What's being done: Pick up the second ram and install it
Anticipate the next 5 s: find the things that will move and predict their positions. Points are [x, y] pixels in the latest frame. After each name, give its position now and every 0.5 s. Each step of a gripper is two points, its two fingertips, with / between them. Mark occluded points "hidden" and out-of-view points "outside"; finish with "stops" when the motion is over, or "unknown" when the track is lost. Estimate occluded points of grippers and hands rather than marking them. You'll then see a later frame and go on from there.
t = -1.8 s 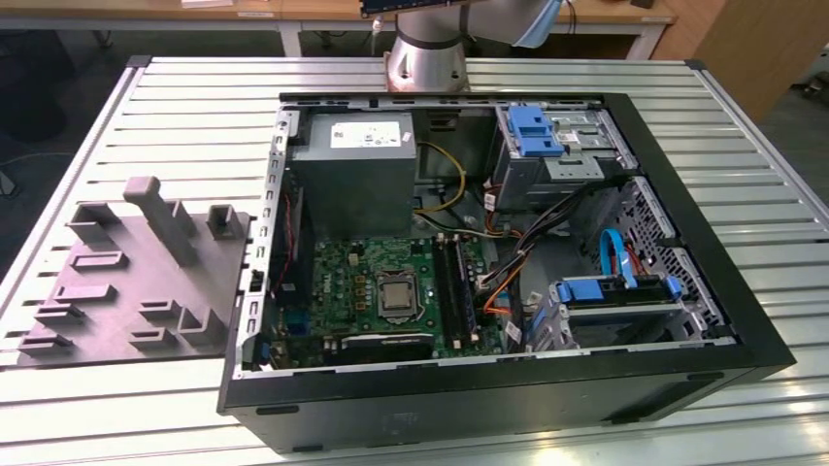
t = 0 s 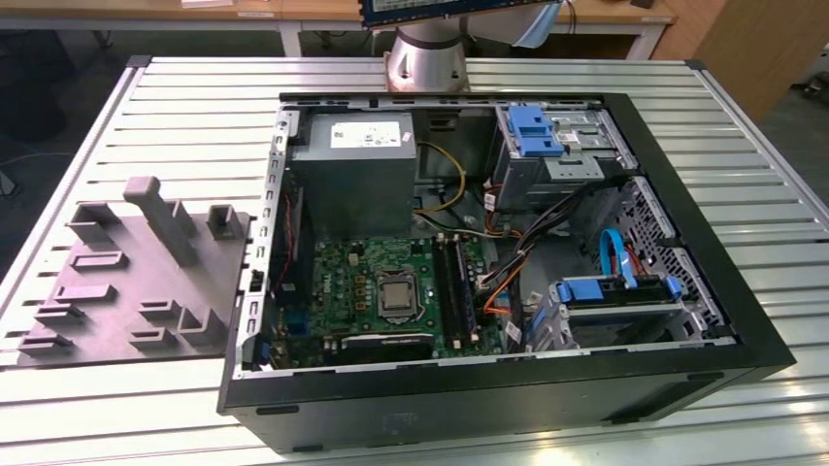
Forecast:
blue RAM stick: [461, 0] [461, 1] [461, 5] [460, 10] [460, 15] [460, 19] [460, 26] [460, 31] [459, 38] [458, 44] [457, 49]
gripper: outside [454, 4]/[455, 5] [454, 9]/[454, 11] [453, 14]/[454, 16] [453, 20]/[453, 21] [452, 25]/[453, 26] [452, 30]/[452, 31] [451, 36]/[452, 37] [450, 42]/[451, 43] [450, 48]/[450, 50] [449, 54]/[450, 56]

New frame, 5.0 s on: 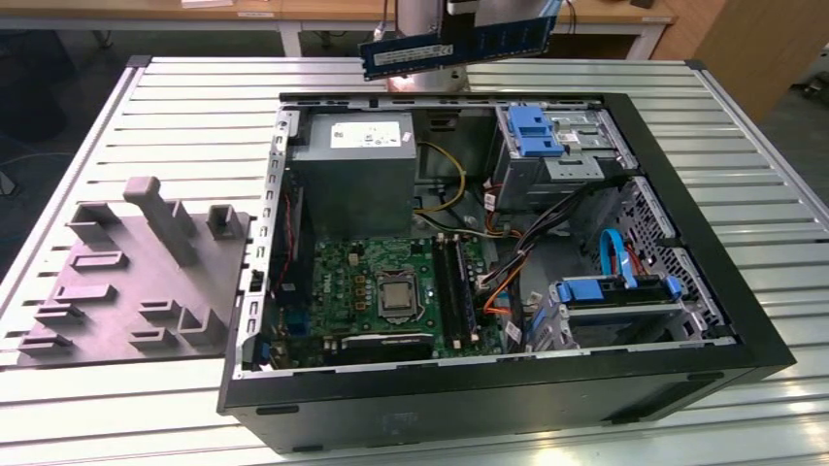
blue RAM stick: [457, 49] [456, 55] [455, 60] [453, 66] [452, 72] [452, 78] [452, 82] [452, 85] [451, 92] [450, 97] [449, 102]
gripper: [449, 54]/[450, 56] [449, 60]/[449, 61] [448, 65]/[449, 66] [447, 73]/[448, 75] [447, 79]/[447, 80] [446, 84]/[447, 85] [446, 89]/[446, 90] [446, 93]/[446, 95] [445, 98]/[445, 100] [445, 103]/[445, 105] [444, 108]/[444, 110]

